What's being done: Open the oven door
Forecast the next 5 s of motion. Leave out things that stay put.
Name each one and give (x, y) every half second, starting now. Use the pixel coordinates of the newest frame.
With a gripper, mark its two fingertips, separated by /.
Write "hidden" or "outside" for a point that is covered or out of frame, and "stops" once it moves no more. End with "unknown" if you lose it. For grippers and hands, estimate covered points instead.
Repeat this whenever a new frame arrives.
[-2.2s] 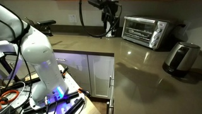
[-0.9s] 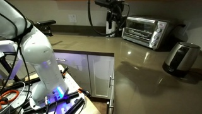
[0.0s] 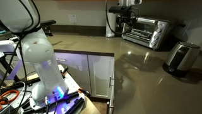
gripper: (130, 32)/(120, 30) (136, 30)/(128, 28) (136, 30)/(128, 29) (132, 31)/(125, 30) (137, 27)/(130, 27) (140, 22)/(136, 23) (140, 20)/(138, 20) (140, 17)/(140, 17) (141, 15)/(141, 15) (141, 18)/(141, 18) (141, 18)/(141, 18)

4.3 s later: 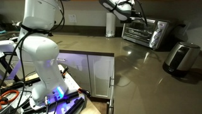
gripper: (141, 17)/(141, 17) (141, 18)/(141, 18) (136, 22)/(136, 22) (131, 26)/(131, 26) (131, 23)/(131, 23) (133, 21)/(133, 21) (136, 17)/(136, 17) (143, 15)/(143, 15) (148, 17)/(148, 17) (147, 19)/(147, 19) (143, 19)/(143, 19)

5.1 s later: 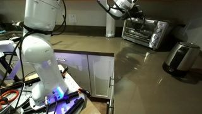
gripper: (143, 19)/(143, 19) (141, 20)/(141, 20) (140, 20)/(140, 20) (140, 21)/(139, 21) (139, 21)/(139, 21) (138, 21)/(138, 21) (138, 20)/(138, 20) (137, 21)/(137, 21) (136, 22)/(136, 22) (134, 24)/(134, 24) (133, 24)/(133, 24)

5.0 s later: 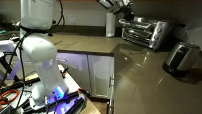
glass toaster oven door: (135, 31) (135, 31) (135, 31) (134, 32) (134, 32) (134, 33) (133, 33) (133, 33) (133, 34) stops
gripper: (133, 24)/(133, 24) (132, 25)/(131, 25) (130, 26)/(130, 26) (130, 26)/(130, 26) (130, 27)/(130, 27) (129, 27)/(129, 27) (128, 28)/(128, 28) (128, 29)/(128, 29) (127, 30)/(127, 30) (126, 30)/(126, 30) (124, 31)/(124, 31)

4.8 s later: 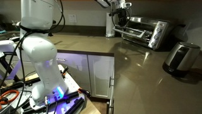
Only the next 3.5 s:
glass toaster oven door: (132, 35) (132, 35) (132, 36) (131, 37) (131, 38) (130, 39) (130, 41) (129, 42)
gripper: (125, 31)/(125, 31) (124, 32)/(124, 32) (124, 32)/(124, 32) (123, 34)/(123, 34) (120, 36)/(120, 36) (118, 37)/(118, 37) (117, 38)/(117, 38) (114, 37)/(114, 37)

